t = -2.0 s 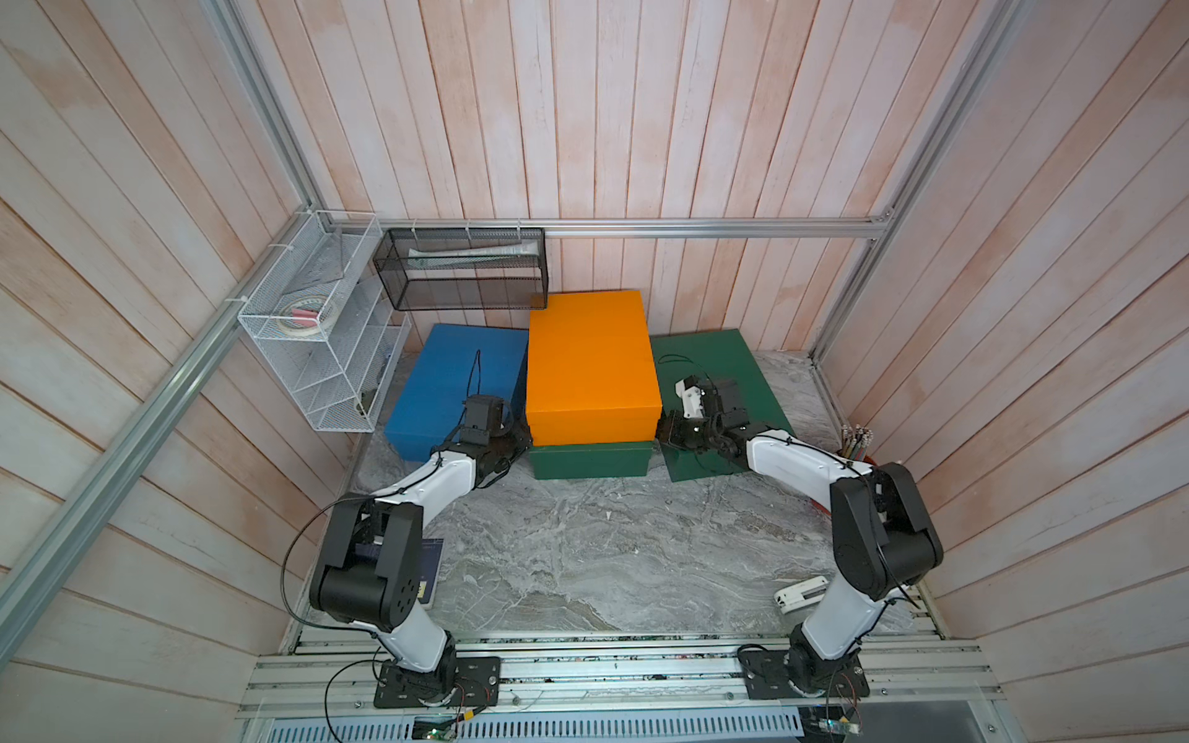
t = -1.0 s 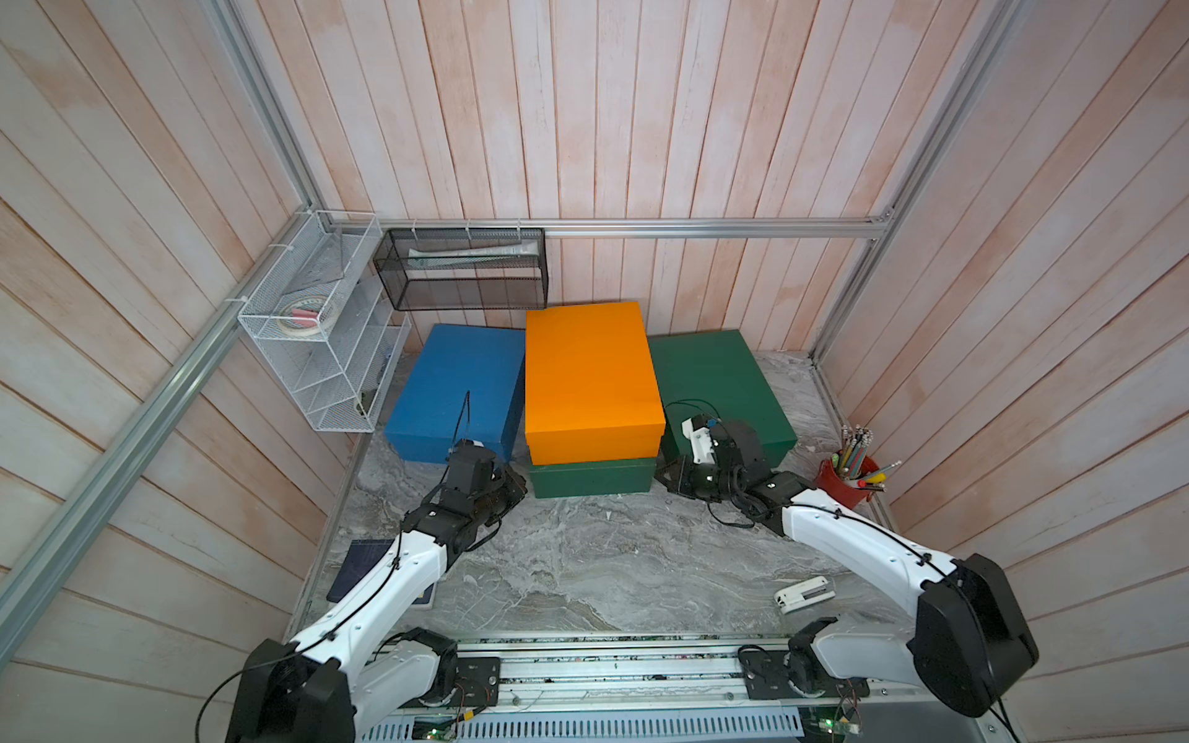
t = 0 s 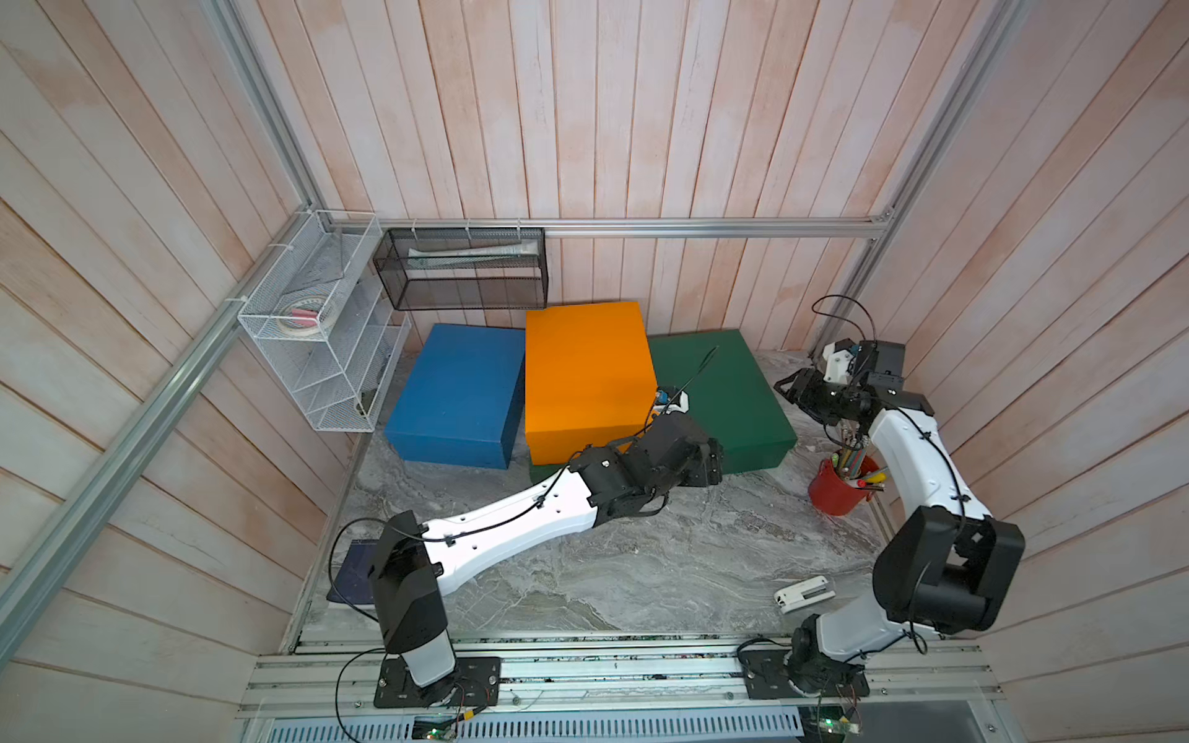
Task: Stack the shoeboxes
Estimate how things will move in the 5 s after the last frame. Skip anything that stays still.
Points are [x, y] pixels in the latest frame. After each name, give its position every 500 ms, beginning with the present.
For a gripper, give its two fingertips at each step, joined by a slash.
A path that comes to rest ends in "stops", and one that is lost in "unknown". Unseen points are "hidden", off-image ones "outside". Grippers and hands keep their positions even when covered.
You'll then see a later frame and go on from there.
robot's left gripper: [679, 452]/[721, 451] [709, 474]/[751, 475] [684, 465]/[730, 459] [667, 464]/[713, 456] [671, 457]/[715, 448] [678, 453]/[722, 444] [678, 451]/[722, 441] stops
robot's right gripper: [776, 386]/[794, 399] [776, 380]/[794, 394] [771, 383]/[789, 395] [754, 387]/[772, 399] [768, 381]/[788, 394] [760, 386]/[779, 399] stops

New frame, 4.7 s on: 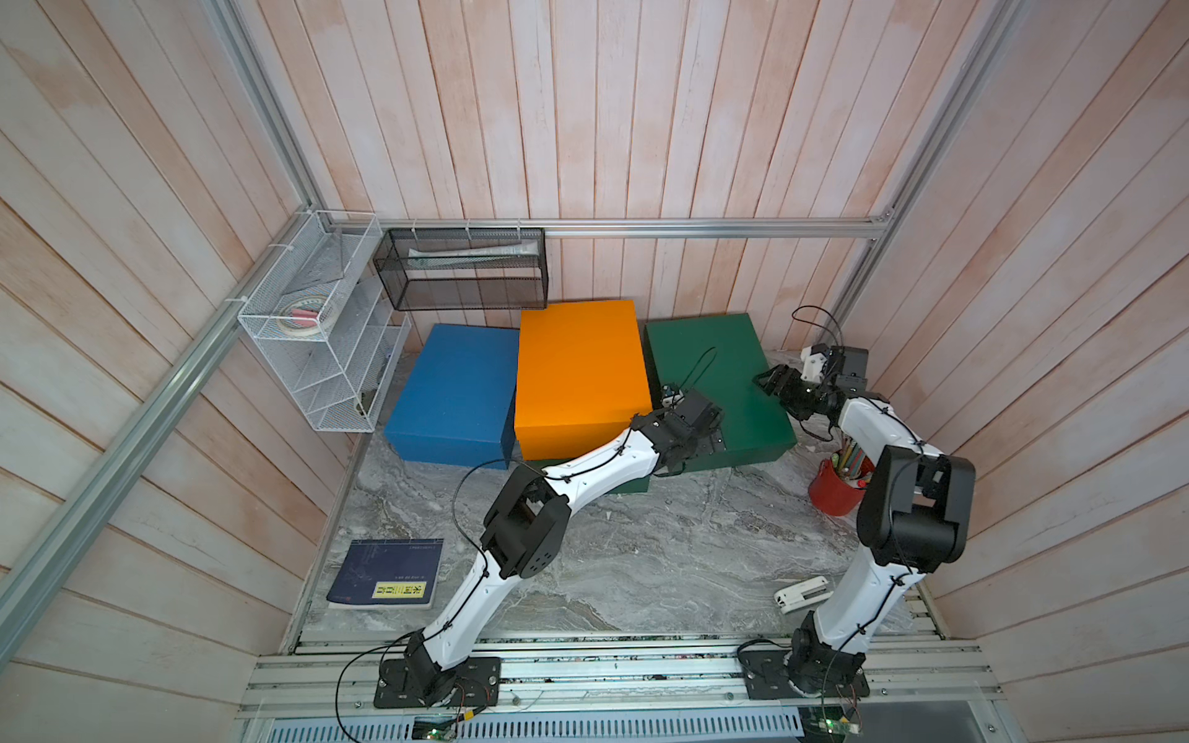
green shoebox: [717, 392] [717, 400] [719, 401] [725, 388] [735, 363] [745, 332] [744, 289] [686, 285] [620, 319] [606, 333] [593, 347]
robot's left gripper: [674, 446]/[716, 436] [673, 446]/[716, 435] [673, 442]/[715, 433] [676, 440]/[718, 430] [682, 425]/[727, 416] [690, 404]/[740, 396] [687, 377]/[743, 369] [623, 377]/[684, 368] [555, 393]/[613, 378] [538, 392]/[586, 370] [524, 386]/[570, 362]
robot's right gripper: [754, 379]/[772, 396] [749, 390]/[771, 409] [751, 393]/[770, 410] [759, 385]/[777, 401] [772, 362]/[791, 378] [793, 333]/[814, 349] [805, 291]/[827, 306] [741, 293]/[764, 305] [665, 325]/[688, 335] [651, 339]/[673, 351] [637, 338]/[663, 351]

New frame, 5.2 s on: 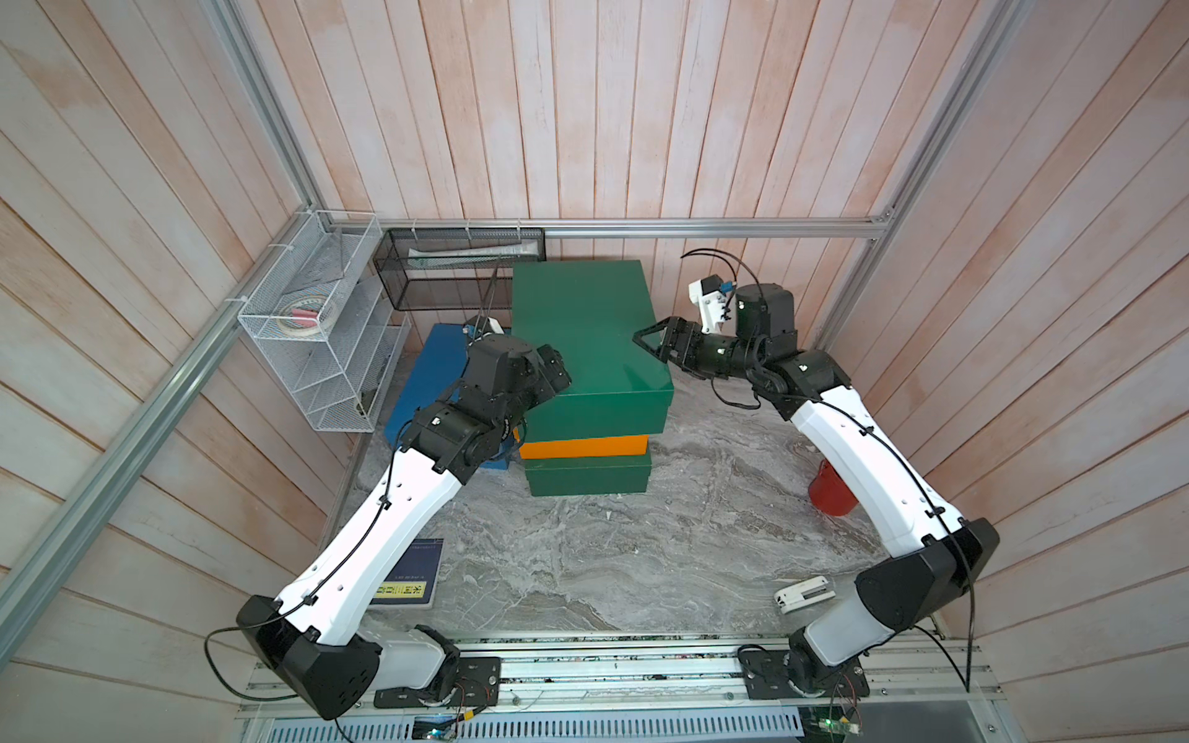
orange shoebox: [582, 381] [582, 381] [582, 381] [582, 381] [582, 381] [587, 382] [594, 383] [603, 385] [619, 388] [632, 388] [632, 388]
green shoebox: [587, 353] [587, 353] [587, 353] [587, 353] [587, 353] [595, 354] [604, 355] [614, 357] [630, 360] [645, 360] [645, 360]
dark green shoebox: [585, 414] [585, 414] [585, 414] [585, 414] [585, 414] [590, 415] [597, 417] [604, 418] [617, 420] [628, 420] [628, 420]
robot's left gripper: [513, 382]/[559, 356] [492, 372]/[536, 344] [445, 391]/[467, 370] [481, 416]/[491, 406] [499, 424]/[507, 414] [522, 429]/[530, 420] [530, 434]/[538, 425] [534, 438]/[543, 429] [546, 441]/[555, 432] [556, 438]/[566, 430] [547, 425]/[558, 415]
robot's right gripper: [635, 337]/[661, 351] [667, 332]/[689, 345] [703, 377]/[710, 382] [692, 417]/[693, 417] [678, 429]/[679, 430] [671, 433]/[671, 434] [661, 433]/[662, 434] [666, 447]/[667, 447] [678, 453]/[679, 454] [702, 448]/[703, 449] [708, 421]/[709, 422]

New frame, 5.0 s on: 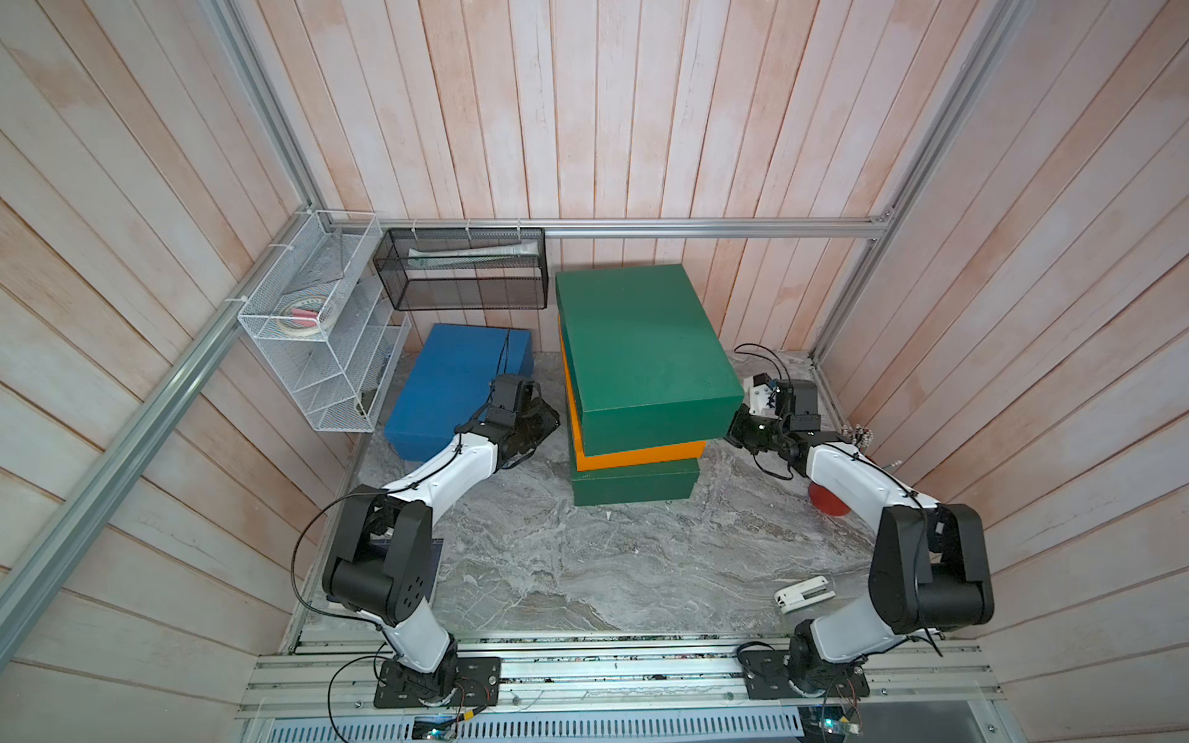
robot's left gripper: [547, 425]/[558, 415] [555, 441]/[566, 431] [557, 440]/[568, 431] [534, 412]/[545, 401] [555, 424]/[559, 422] [590, 454]/[593, 453] [592, 431]/[595, 430] [581, 422]/[585, 421] [532, 414]/[535, 413] [541, 408]/[544, 406] [551, 399]/[553, 397]
robot's right gripper: [708, 421]/[709, 422] [698, 434]/[699, 435] [703, 438]/[704, 439] [726, 426]/[728, 427] [742, 418]/[743, 419] [745, 419]/[747, 419] [743, 419]/[745, 420] [740, 414]/[742, 415] [729, 369]/[731, 370] [714, 342]/[715, 343] [681, 324]/[683, 325]

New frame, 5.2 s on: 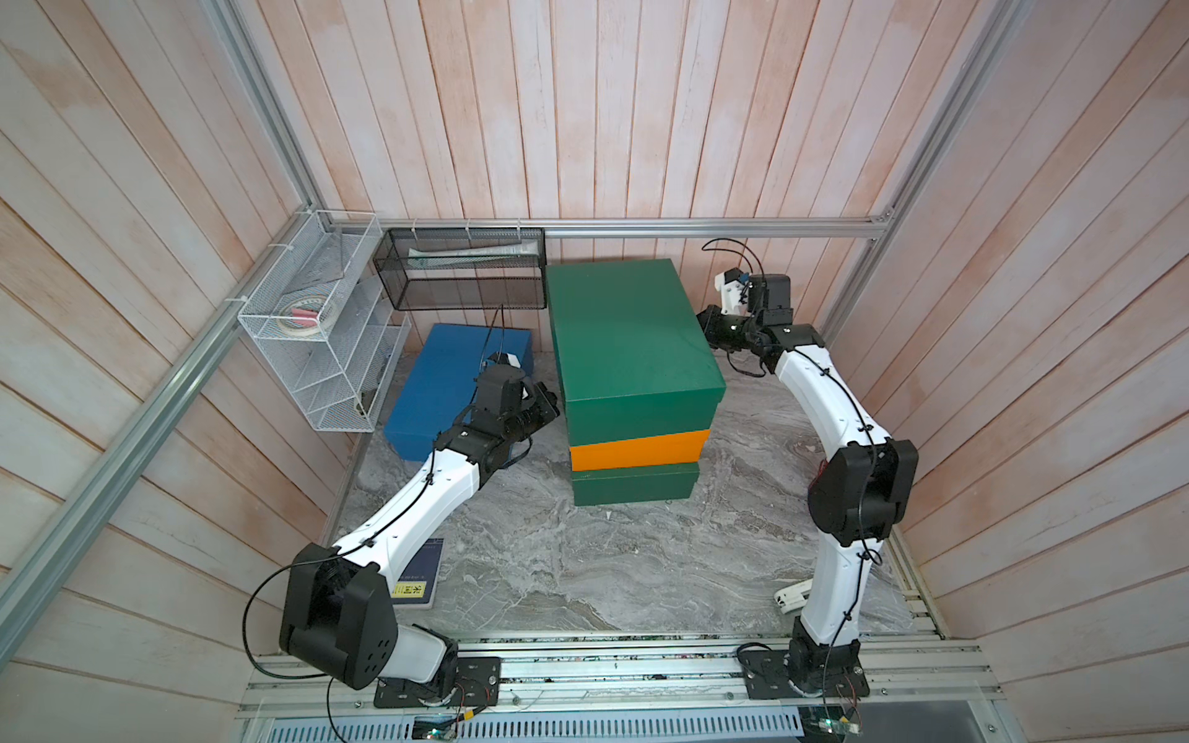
robot's left gripper: [553, 398]/[555, 397] [559, 382]/[562, 381] [558, 380]/[560, 379] [556, 372]/[558, 371] [551, 386]/[553, 385] [535, 399]/[537, 397] [521, 281]/[525, 279] [567, 306]/[570, 304] [562, 294]/[565, 293] [570, 302]/[574, 301] [572, 307]/[576, 306]
robot's right gripper: [682, 325]/[683, 326] [689, 343]/[691, 343] [692, 360]/[693, 361] [692, 357]/[693, 358] [696, 356]/[697, 357] [721, 383]/[723, 384] [730, 374]/[731, 375] [729, 379]/[730, 380] [733, 359]/[735, 360] [711, 315]/[713, 315] [707, 328]/[708, 329]

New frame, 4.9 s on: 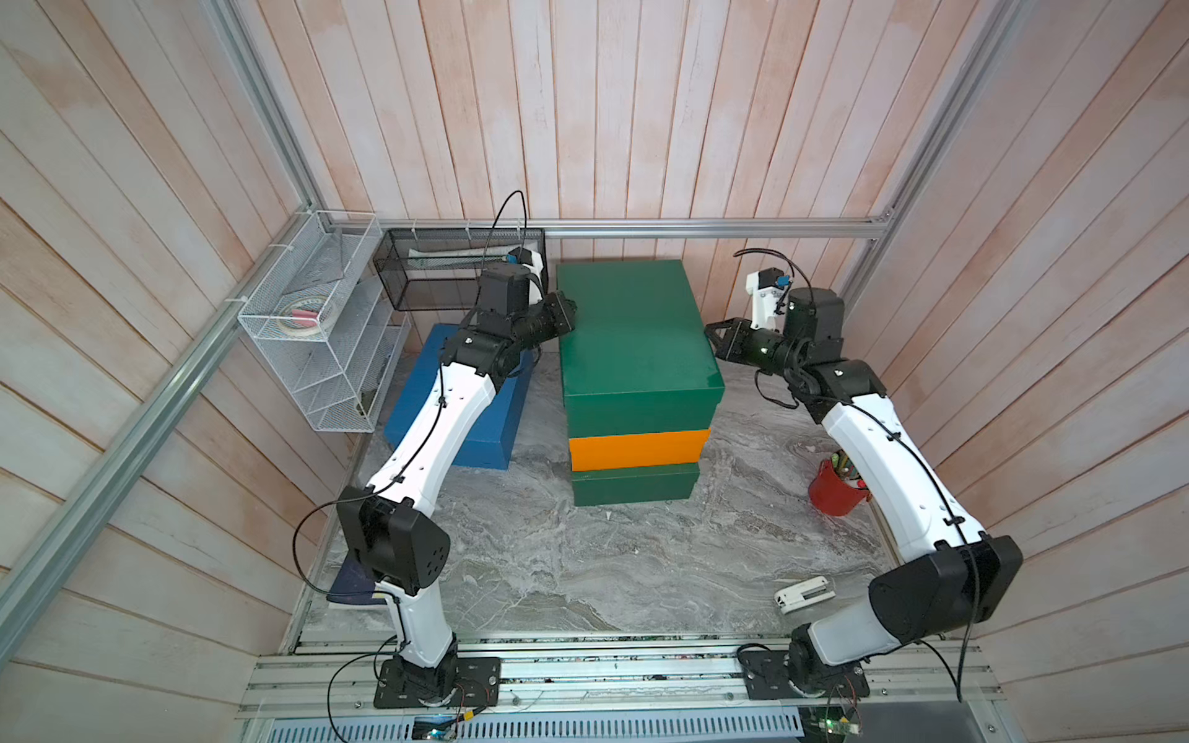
orange shoebox: [633, 386] [633, 386] [633, 386] [633, 386] [633, 386] [634, 385] [636, 383] [637, 381] [647, 371] stops
green shoebox: [637, 349] [637, 349] [637, 349] [637, 349] [637, 349] [638, 348] [640, 346] [641, 344] [652, 334] stops
dark green shoebox: [628, 420] [628, 420] [628, 420] [628, 420] [628, 420] [629, 419] [630, 416] [632, 414] [640, 406] stops
robot's left gripper: [572, 307]/[575, 306] [573, 308]/[576, 307] [561, 268]/[566, 266] [481, 341]/[488, 338] [440, 390]/[448, 385] [411, 418]/[418, 410] [411, 416]/[419, 407] [414, 421]/[422, 412] [413, 424]/[427, 410] [402, 434]/[430, 405] [409, 429]/[422, 415]
robot's right gripper: [706, 328]/[708, 329] [707, 326]/[709, 327] [724, 308]/[726, 308] [671, 338]/[675, 337] [551, 425]/[556, 421] [509, 494]/[510, 493] [532, 494]/[532, 493] [554, 482]/[554, 482] [577, 467]/[577, 466] [547, 466]/[560, 459] [491, 430]/[498, 425]

